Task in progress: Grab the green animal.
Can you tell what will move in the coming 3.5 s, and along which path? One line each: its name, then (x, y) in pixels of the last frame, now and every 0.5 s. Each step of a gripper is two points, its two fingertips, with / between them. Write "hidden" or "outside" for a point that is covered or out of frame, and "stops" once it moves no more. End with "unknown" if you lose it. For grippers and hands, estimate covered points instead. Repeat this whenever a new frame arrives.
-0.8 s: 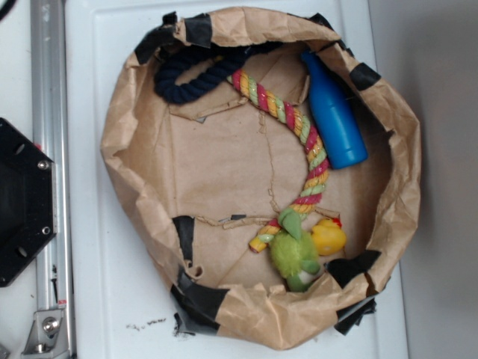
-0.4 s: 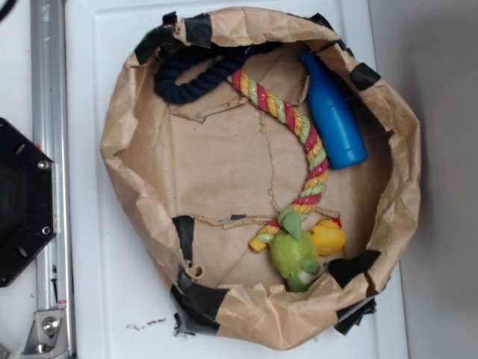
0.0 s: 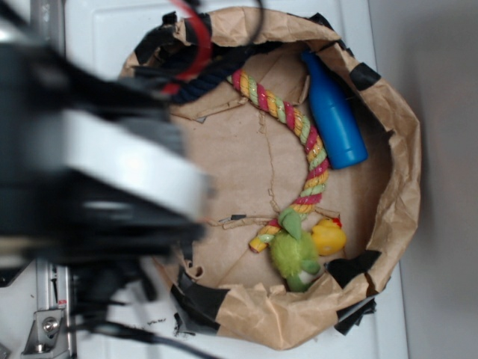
green plush animal: (294, 252) (294, 252) hidden hidden hidden hidden hidden (213, 120)
yellow rubber duck: (328, 236) (328, 236) hidden hidden hidden hidden hidden (314, 230)
black robot gripper: (101, 251)/(112, 176) (252, 235)/(290, 168) (260, 249)/(303, 202) (267, 263)/(315, 236) (261, 251)/(307, 228) (247, 221)/(288, 193) (230, 183)/(264, 148) (213, 146)/(240, 103)

